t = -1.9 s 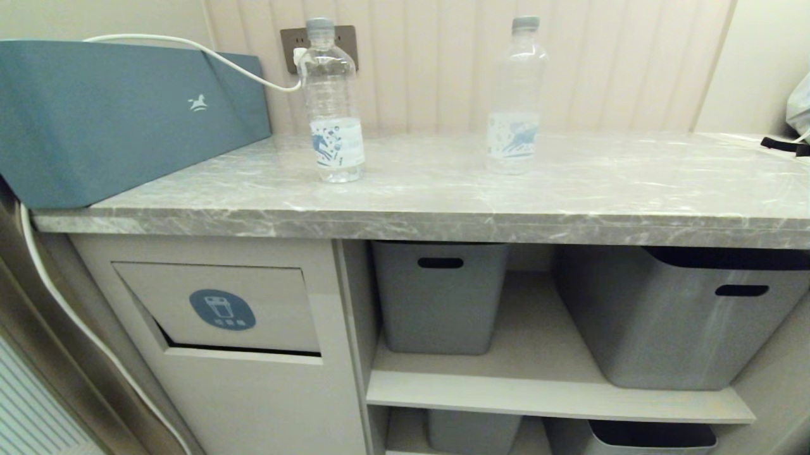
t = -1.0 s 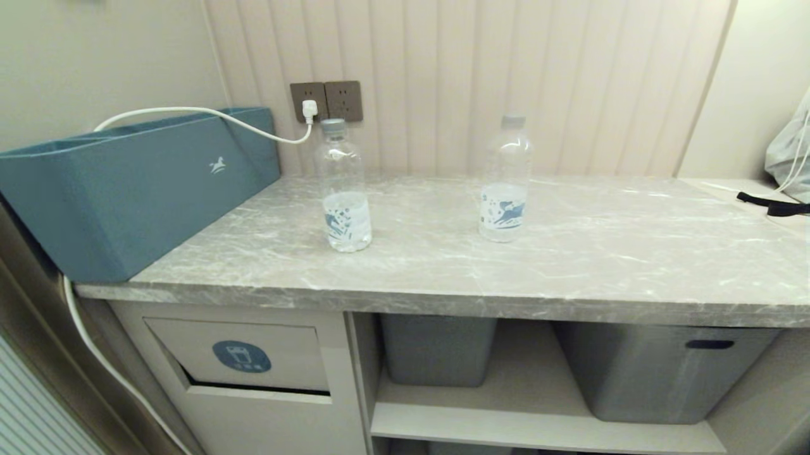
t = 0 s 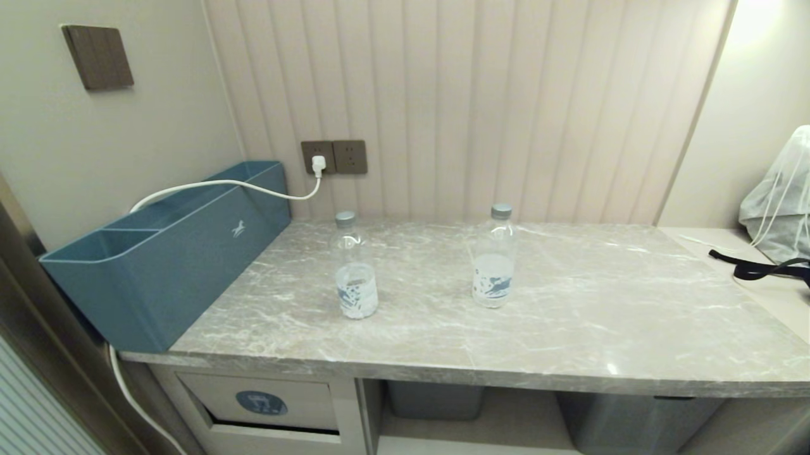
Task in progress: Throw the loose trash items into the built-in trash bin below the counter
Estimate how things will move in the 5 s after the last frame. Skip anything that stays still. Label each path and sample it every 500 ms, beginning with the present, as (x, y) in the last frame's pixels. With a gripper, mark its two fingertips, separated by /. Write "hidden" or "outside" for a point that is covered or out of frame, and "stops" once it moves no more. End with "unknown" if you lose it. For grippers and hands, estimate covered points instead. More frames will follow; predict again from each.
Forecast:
clear plastic water bottle: (354, 267) (354, 268) (354, 268) (354, 268) (354, 268) (338, 255) (316, 237) (287, 219) (162, 279) (164, 304) (177, 311)
clear plastic water bottle: (495, 257) (495, 259) (495, 259) (495, 259) (495, 259) (496, 250) (498, 238) (500, 224) (506, 179) (513, 126) (520, 80)
trash bin flap with blue sticker: (259, 402) (259, 403) (259, 403) (259, 403) (259, 403) (257, 398) (254, 390) (250, 381) (237, 354) (224, 323) (213, 297)
robot's left gripper: outside (65, 387)/(91, 410) (236, 294)/(272, 321) (316, 270)/(352, 296) (335, 261)/(371, 282) (354, 265)/(378, 279) (360, 252)/(380, 257) (295, 231)/(315, 215) (174, 297)/(183, 267) (173, 330)/(174, 293) (194, 331)/(194, 297)

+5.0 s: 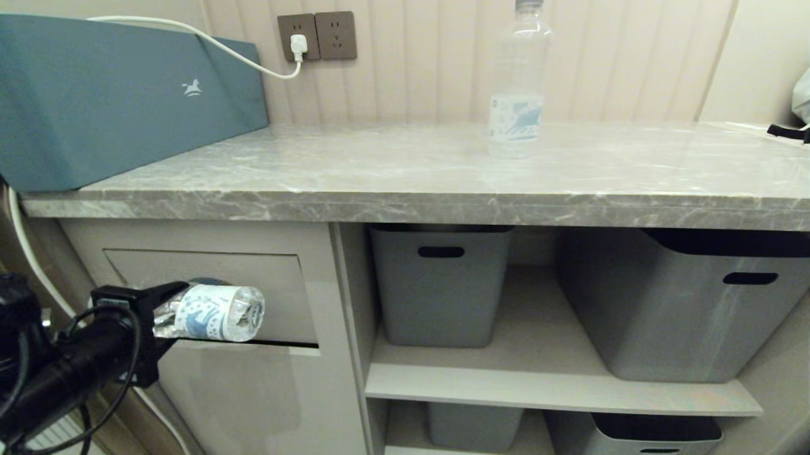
clear plastic water bottle: (177, 311) (207, 305) (219, 299) (230, 296) (238, 294) hidden hidden hidden hidden hidden hidden
clear plastic water bottle: (520, 80) (520, 77) (520, 76) (520, 76) (520, 76) (520, 76) (520, 76) (520, 76) (518, 89) (511, 143) (505, 195)
trash bin flap with blue sticker: (213, 297) (211, 289) (209, 271) (208, 266) (208, 264) (208, 262) (211, 279) (211, 297) (214, 305) (230, 333) (242, 364)
robot's left gripper: (194, 331)/(194, 297) (217, 326)/(218, 296) (229, 313)/(229, 287) (237, 319)/(237, 281) (240, 324)/(240, 278) (241, 326)/(242, 277) (238, 332)/(239, 283) (205, 329)/(204, 326) (169, 353)/(170, 351) (144, 429)/(145, 431) (228, 273)/(230, 275)

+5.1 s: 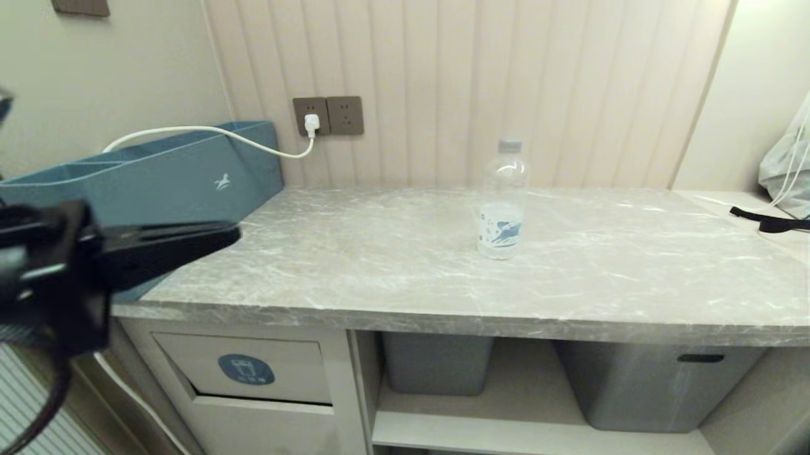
clear plastic water bottle: (504, 201) (498, 240) (495, 262) (495, 261) (495, 259) (493, 248) (484, 217) (367, 258) (249, 299) (157, 331) (172, 324)
trash bin flap with blue sticker: (243, 368) (254, 391) (259, 406) (259, 406) (259, 406) (259, 406) (258, 403) (249, 381) (239, 360) (230, 339) (221, 318)
robot's left gripper: (257, 251)/(259, 253) (407, 216)/(429, 232) (460, 235)/(499, 263) (485, 237)/(529, 266) (488, 241)/(533, 266) (493, 255)/(520, 270) (497, 202)/(525, 199) (409, 127)/(434, 99) (239, 219)/(254, 185) (178, 361)/(178, 321) (185, 347)/(183, 311)

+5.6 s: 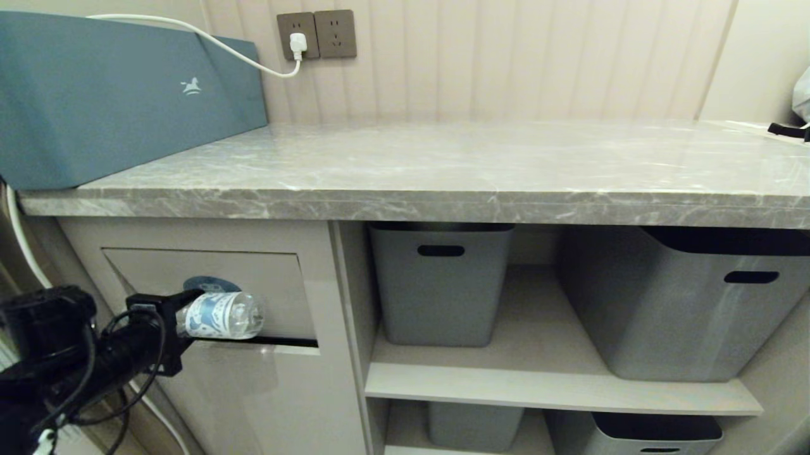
clear plastic water bottle: (190, 315) (225, 290) (244, 293) (256, 291) hidden hidden hidden hidden hidden hidden hidden
trash bin flap with blue sticker: (211, 294) (209, 266) (208, 262) (208, 261) (208, 262) (211, 272) (209, 293) stops
robot's left gripper: (211, 332)/(209, 303) (247, 305)/(245, 279) (256, 317)/(255, 277) (256, 320)/(254, 274) (256, 322)/(254, 274) (253, 316)/(252, 287) (226, 316)/(226, 314) (179, 368)/(181, 367) outside outside outside

